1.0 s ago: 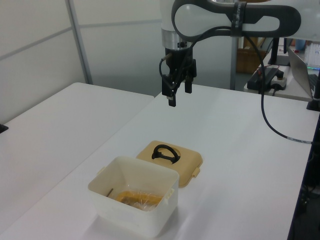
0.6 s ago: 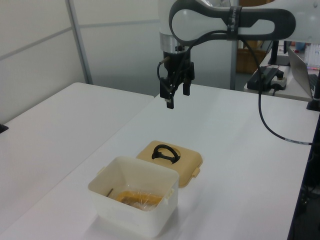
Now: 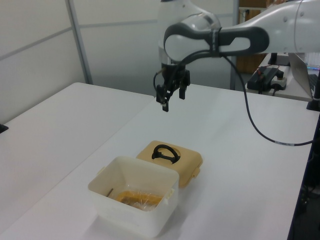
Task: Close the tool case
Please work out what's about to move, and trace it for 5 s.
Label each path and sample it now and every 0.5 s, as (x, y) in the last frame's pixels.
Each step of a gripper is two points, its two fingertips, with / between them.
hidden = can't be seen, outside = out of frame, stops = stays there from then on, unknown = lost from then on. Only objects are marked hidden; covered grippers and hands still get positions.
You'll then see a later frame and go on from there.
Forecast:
tan lid with black handle: (168, 163) (168, 163) (168, 163) (168, 163) (168, 163) (168, 163) (168, 164) (169, 149) (176, 127) (168, 131) (152, 149)
gripper: (182, 99)/(166, 111) (182, 109)/(169, 123) (181, 121)/(169, 134) (175, 131)/(164, 144) (172, 141)/(162, 153) (168, 147)/(165, 151) (167, 148)/(166, 150) (170, 134)/(168, 135) (181, 107)/(179, 109) (170, 111)/(169, 112) (153, 128)/(151, 130)

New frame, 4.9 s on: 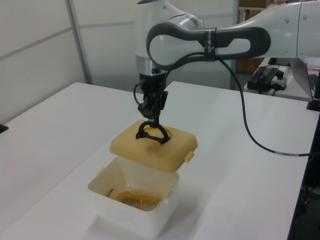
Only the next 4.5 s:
tan lid with black handle: (154, 145) (145, 160) (135, 170) (133, 177) stops
gripper: (155, 125)/(153, 127) (145, 138)/(144, 140) (134, 148)/(132, 150) (132, 156)/(130, 157) (132, 159)/(130, 161) (136, 155)/(127, 164) (157, 122)/(140, 137) (179, 102)/(164, 117) (197, 89)/(183, 102) (198, 90)/(184, 103)

